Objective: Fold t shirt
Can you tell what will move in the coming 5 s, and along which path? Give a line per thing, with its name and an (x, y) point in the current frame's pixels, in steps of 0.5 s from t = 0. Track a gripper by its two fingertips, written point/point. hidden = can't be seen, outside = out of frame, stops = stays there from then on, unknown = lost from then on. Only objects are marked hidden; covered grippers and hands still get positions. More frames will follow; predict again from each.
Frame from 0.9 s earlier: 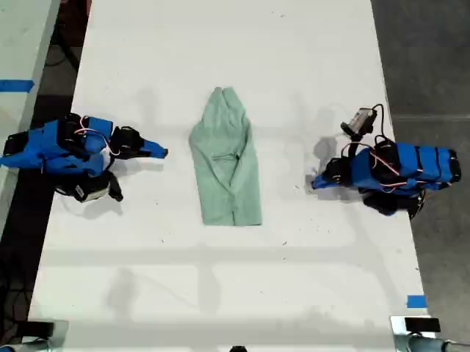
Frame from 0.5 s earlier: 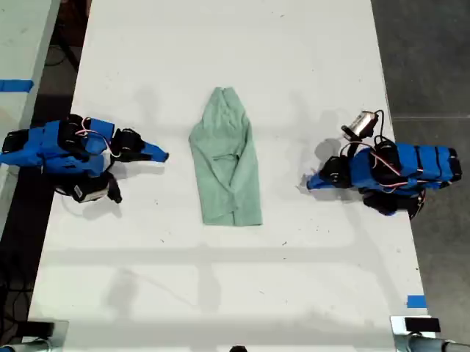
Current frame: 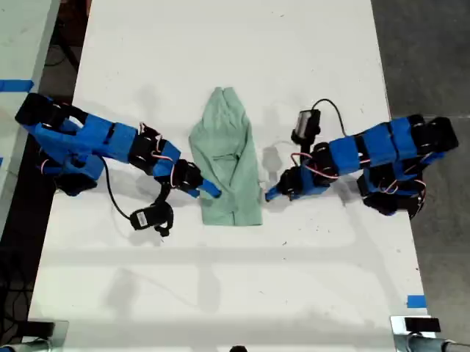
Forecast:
light green t-shirt: (226, 161) (226, 161) (220, 178) (216, 164) (211, 142) stops
robot's left gripper: (207, 195)/(219, 195) (210, 207)/(220, 207) (214, 231)/(214, 231) (200, 167)/(201, 166) (161, 102)/(165, 99) (151, 145)/(151, 145) (166, 160)/(166, 160) (164, 164)/(164, 164) (164, 161)/(166, 160) stops
robot's right gripper: (286, 193)/(300, 195) (261, 203)/(279, 203) (253, 217)/(254, 217) (222, 141)/(224, 142) (252, 85)/(267, 92) (287, 158)/(287, 158) (301, 176)/(301, 176) (312, 178)/(316, 180) stops

